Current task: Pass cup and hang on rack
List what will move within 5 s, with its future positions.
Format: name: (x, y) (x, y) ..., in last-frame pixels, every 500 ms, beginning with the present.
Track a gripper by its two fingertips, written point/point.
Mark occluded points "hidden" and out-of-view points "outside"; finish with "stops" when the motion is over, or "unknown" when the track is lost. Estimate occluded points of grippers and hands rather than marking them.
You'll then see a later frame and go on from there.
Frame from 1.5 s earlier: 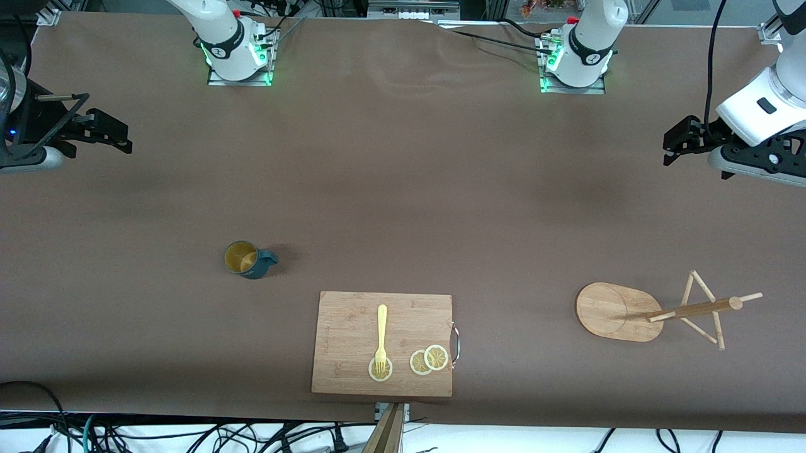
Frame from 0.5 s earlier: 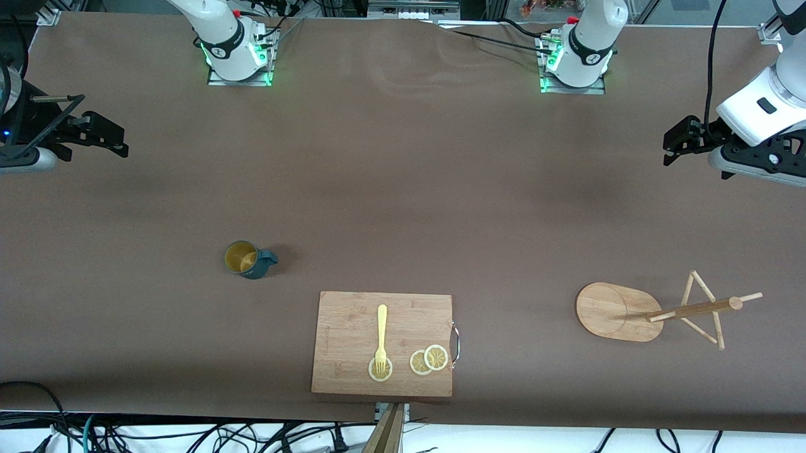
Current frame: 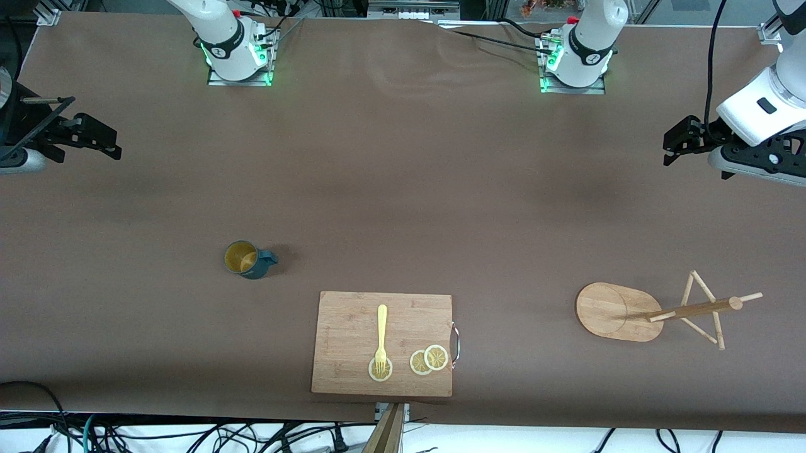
teal mug with yellow interior: (248, 260) (248, 260) (248, 260) (248, 260) (248, 260) (248, 260) (248, 260) (250, 260) (258, 257) (295, 256) (352, 238)
robot's right gripper: (66, 157)/(117, 155) (66, 157)/(117, 155) (67, 160)/(118, 158) (115, 189)/(160, 186) (137, 216)/(178, 212) (180, 252)/(217, 247) (203, 261)/(237, 256) (216, 259)/(238, 256) (233, 257)/(235, 257) (272, 258)/(273, 257) (347, 234)/(349, 234)

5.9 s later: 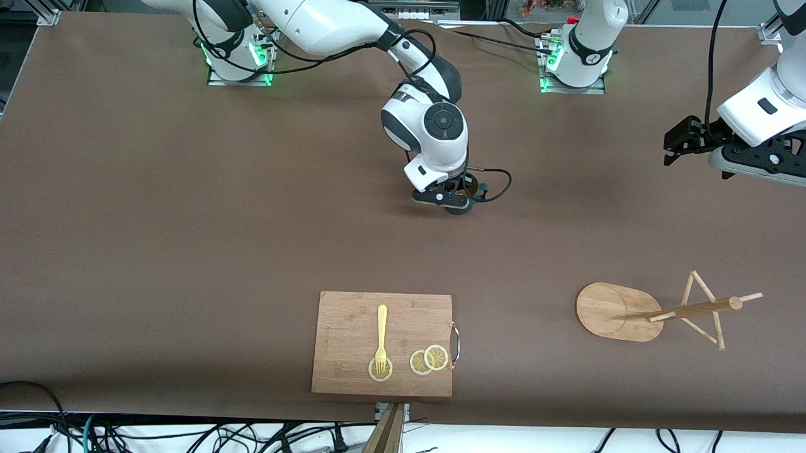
robot's left gripper: (667, 161)/(721, 173) (668, 161)/(721, 173) (668, 161)/(721, 173) (667, 161)/(721, 173) (668, 161)/(721, 173) (667, 161)/(720, 173) (655, 167)/(706, 179) (579, 177)/(618, 198) (547, 179)/(571, 211) (523, 194)/(534, 228) (509, 192)/(513, 223)
robot's right gripper: (445, 190)/(446, 190) (445, 191)/(447, 191) (446, 191)/(447, 191) (442, 190)/(457, 192) (438, 187)/(458, 190) (374, 187)/(400, 192) (241, 178)/(274, 180) (115, 140)/(163, 143) (82, 110)/(128, 111) (103, 138)/(149, 141) (114, 150)/(162, 156)

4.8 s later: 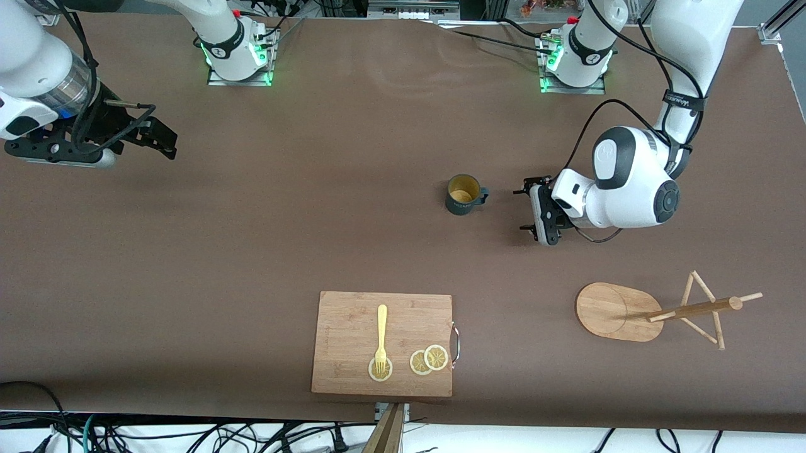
teal mug with yellow interior: (465, 195) (465, 195) (465, 195) (465, 195) (465, 195) (465, 195) (467, 199) (491, 207) (550, 210) (595, 214) (634, 218)
robot's left gripper: (515, 194)/(521, 226) (499, 184)/(502, 215) (496, 180)/(498, 209) (490, 183)/(492, 211) (481, 183)/(484, 211) (477, 191)/(478, 203) (477, 195)/(478, 203) (500, 202)/(501, 210) (561, 204)/(562, 212) (609, 202)/(610, 209) (649, 202)/(649, 208)
robot's right gripper: (122, 150)/(170, 154) (115, 149)/(163, 155) (109, 152)/(157, 160) (91, 152)/(137, 162) (92, 150)/(138, 160) (91, 150)/(136, 160) stops

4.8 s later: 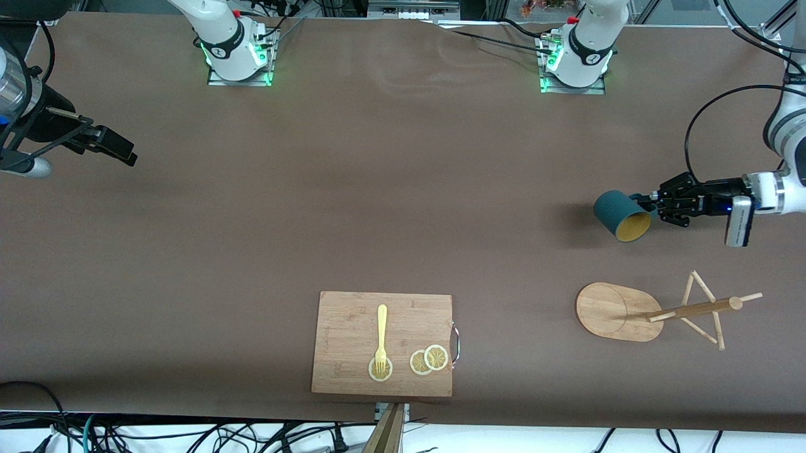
teal mug with yellow interior: (623, 215) (655, 224) (679, 241) (668, 260) (670, 259) (691, 265) (700, 274) (689, 280) stops
robot's left gripper: (638, 202)/(638, 208) (671, 207)/(671, 211) (694, 222)/(692, 222) (679, 245)/(677, 243) (684, 244)/(683, 242) (711, 249)/(708, 247) (718, 260)/(714, 257) (726, 261)/(719, 257) (742, 260)/(724, 251) (728, 248)/(739, 246) (722, 237)/(765, 244)

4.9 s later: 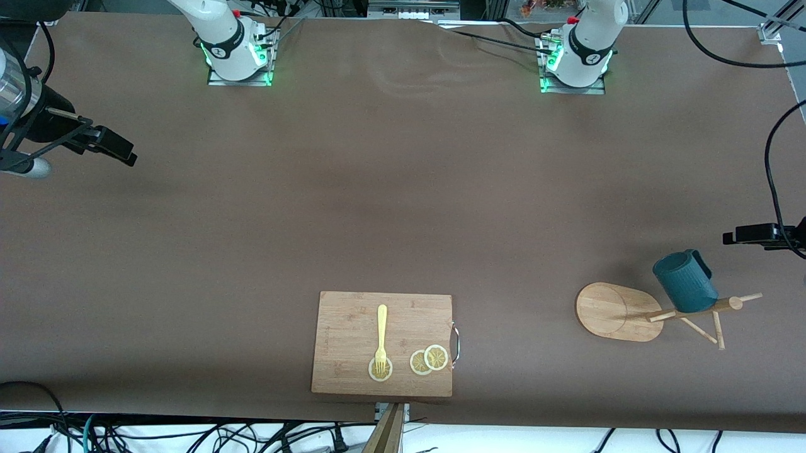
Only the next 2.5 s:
robot's left gripper: (725, 239)/(762, 244) (699, 233)/(748, 245) (661, 225)/(712, 241) (664, 222)/(716, 237) (653, 207)/(705, 215) (654, 171)/(705, 178)

